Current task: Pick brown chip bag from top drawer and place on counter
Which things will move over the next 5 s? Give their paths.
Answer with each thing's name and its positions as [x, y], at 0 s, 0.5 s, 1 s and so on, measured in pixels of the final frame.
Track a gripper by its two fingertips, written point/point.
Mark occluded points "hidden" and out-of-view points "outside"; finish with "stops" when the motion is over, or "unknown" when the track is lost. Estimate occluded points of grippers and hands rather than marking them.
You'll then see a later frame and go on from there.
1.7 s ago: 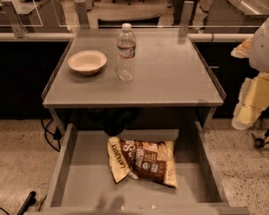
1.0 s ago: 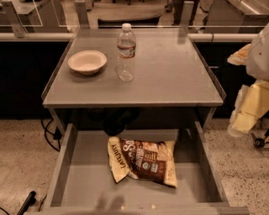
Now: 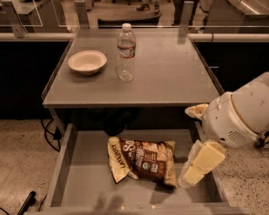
robot gripper: [182, 184]/[185, 111] [171, 191]/[178, 122] [160, 196]/[171, 128] [147, 199]/[162, 133] [133, 194]/[153, 133] [128, 188]/[146, 134] [124, 186]/[142, 135] [123, 182]/[139, 138] [124, 172]/[135, 145] [125, 167]/[134, 147] [126, 163]/[132, 148]

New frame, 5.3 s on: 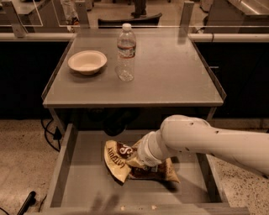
brown chip bag: [141, 162] [149, 160] [163, 151] [182, 123] [189, 107] [190, 96] [187, 80] [178, 65] [174, 63] [173, 67] [173, 68]
robot gripper: [126, 162]/[133, 148] [136, 158]/[143, 144] [150, 149]/[158, 134] [169, 119]/[178, 104] [177, 103]/[186, 87] [177, 91]/[187, 74] [175, 75]/[185, 58] [167, 60]/[176, 46] [164, 57]/[172, 44] [162, 61]/[170, 49] [162, 63]/[170, 50]

